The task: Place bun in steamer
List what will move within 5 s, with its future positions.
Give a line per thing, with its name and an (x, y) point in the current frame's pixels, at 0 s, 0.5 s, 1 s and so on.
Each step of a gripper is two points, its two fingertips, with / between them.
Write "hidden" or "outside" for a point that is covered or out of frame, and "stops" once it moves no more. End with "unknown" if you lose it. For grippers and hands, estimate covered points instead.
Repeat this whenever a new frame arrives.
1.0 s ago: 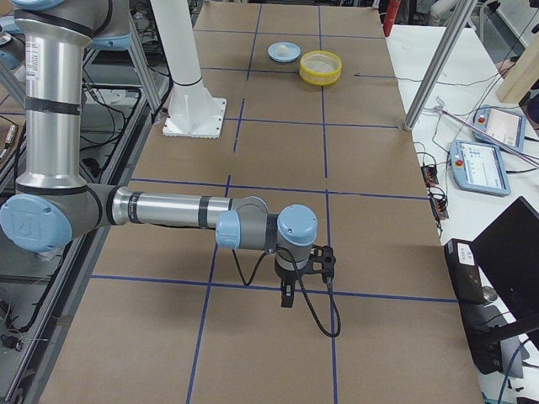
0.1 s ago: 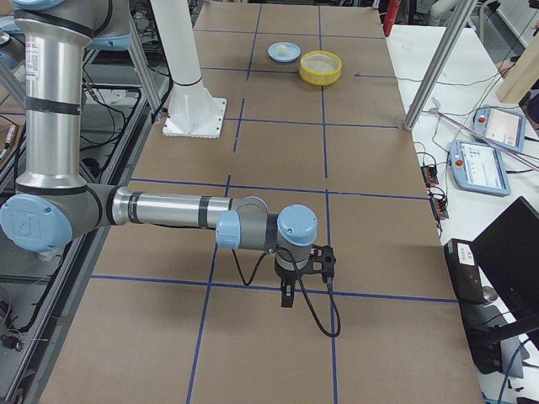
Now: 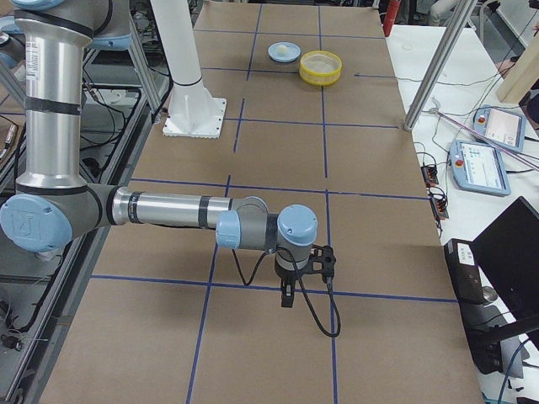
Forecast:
white bun: (282, 50) (282, 50) (282, 50) (282, 50) (282, 50) (282, 50) (283, 50) (291, 47) (300, 44) (308, 40) (315, 54)
right gripper: outside outside (296, 38)/(297, 34) (291, 46)/(292, 43) (287, 50)/(287, 47) (283, 54)/(284, 50) (284, 53)/(285, 49) (292, 49)/(293, 46) (301, 46)/(301, 43) (310, 43)/(310, 40) (317, 56)/(317, 52)

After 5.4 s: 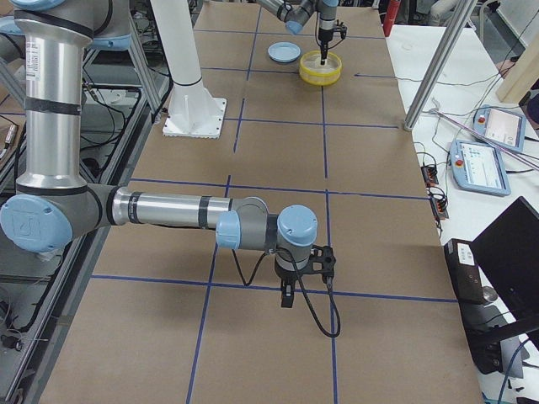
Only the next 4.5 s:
right gripper: (323, 65)/(323, 61) (325, 63)/(325, 59) (327, 60)/(327, 56) (325, 39)/(325, 35) (323, 21)/(323, 18) outside outside outside outside outside

